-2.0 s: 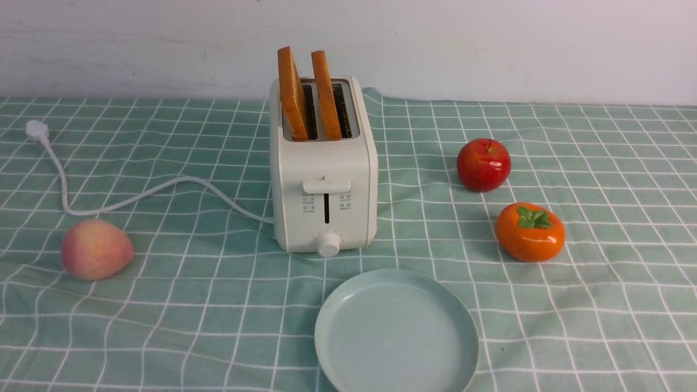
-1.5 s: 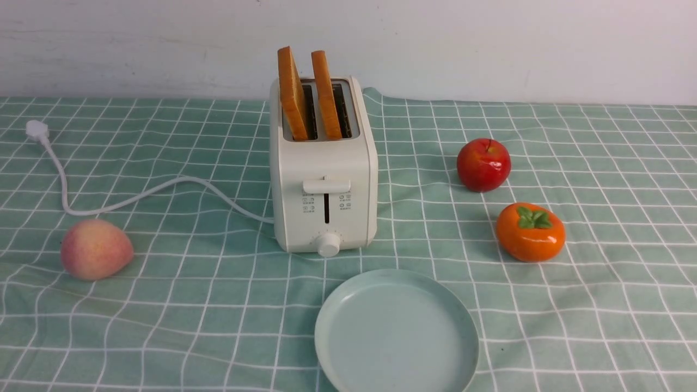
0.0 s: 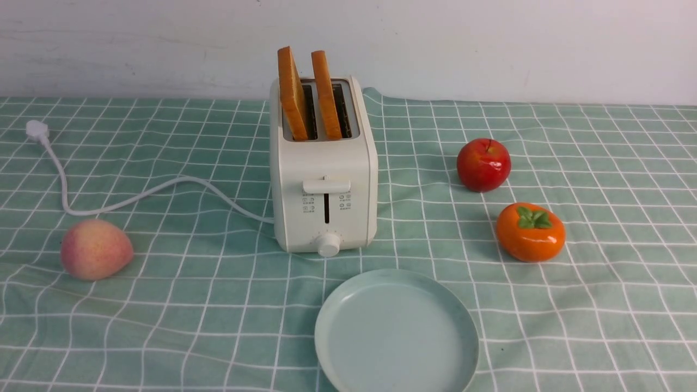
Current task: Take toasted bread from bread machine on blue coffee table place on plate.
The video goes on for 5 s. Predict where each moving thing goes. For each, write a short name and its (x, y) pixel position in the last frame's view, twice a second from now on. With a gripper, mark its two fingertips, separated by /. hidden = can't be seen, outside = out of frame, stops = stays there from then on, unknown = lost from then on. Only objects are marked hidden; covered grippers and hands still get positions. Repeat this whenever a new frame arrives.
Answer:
toasted bread slice: (326, 96) (326, 96) (326, 96) (326, 96) (326, 96) (326, 96) (326, 96) (326, 96) (326, 96) (328, 94) (344, 73)
robot's left gripper: outside outside outside outside outside outside outside (33, 361)/(62, 347) outside outside outside
robot's right gripper: outside outside outside outside outside outside (675, 34)/outside (409, 64)/(432, 63) (289, 64)/(337, 58) (311, 98)/(353, 93) outside

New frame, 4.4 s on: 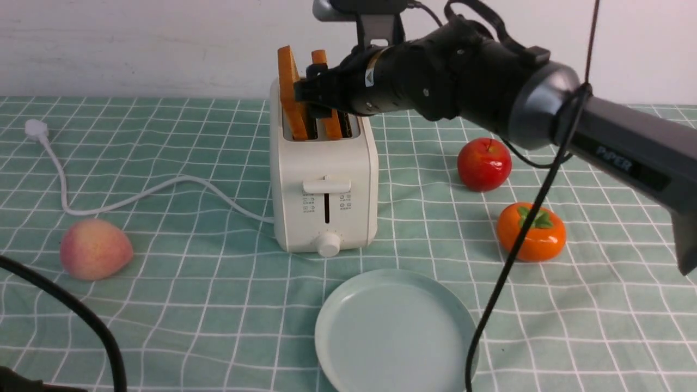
toasted bread slice: (326, 96) (341, 56) (356, 144) (371, 233) (387, 321) (381, 322) (392, 333) (398, 337) stops
toasted bread slice: (292, 95) (292, 95) (292, 95) (292, 95) (292, 95) (292, 95) (292, 95) (292, 95) (292, 95) (292, 95) (337, 175)
robot's left gripper: outside outside (52, 387)/(81, 376) (68, 384)/(96, 372) outside/(105, 382) (89, 386)/(114, 373) (119, 320)/(139, 304) (172, 155)/(202, 138) (247, 77)/(295, 61) (285, 98)/(309, 89) (237, 40)/(244, 40)
robot's right gripper: (310, 95)/(355, 91) (348, 16)/(357, 14) (544, 102)/(555, 99) (395, 276)/(403, 276) (385, 270)/(397, 271) (377, 262)/(390, 262) (393, 291)/(422, 282) (423, 218)/(469, 204) (575, 192)/(640, 182) (627, 205)/outside (627, 203)/outside

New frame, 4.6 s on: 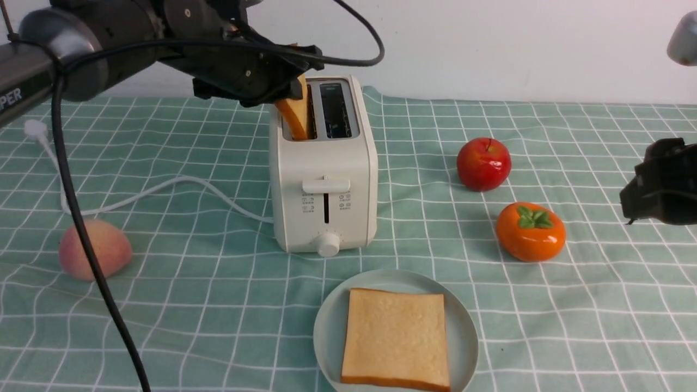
toasted bread slice: (292, 95) (348, 195) (404, 295) (409, 320) (404, 326) stops
robot's left gripper: (292, 94)/(301, 91) (239, 65)/(246, 64) (397, 280)/(402, 278) (356, 283)/(405, 281) (287, 282)/(326, 287) (192, 324)/(192, 324) outside outside outside outside outside
robot's right gripper: (626, 204)/outside (625, 202)/outside (612, 195)/(684, 190) (614, 194)/(679, 189) (681, 207)/(681, 207) (678, 349)/(679, 349) (664, 372)/(665, 371) stops

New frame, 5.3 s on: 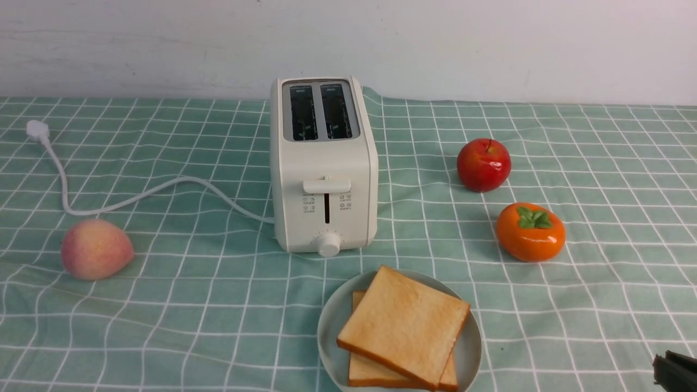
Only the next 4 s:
robot's right gripper: (659, 373)/(669, 369) (658, 373)/(670, 368) outside outside outside outside outside outside outside

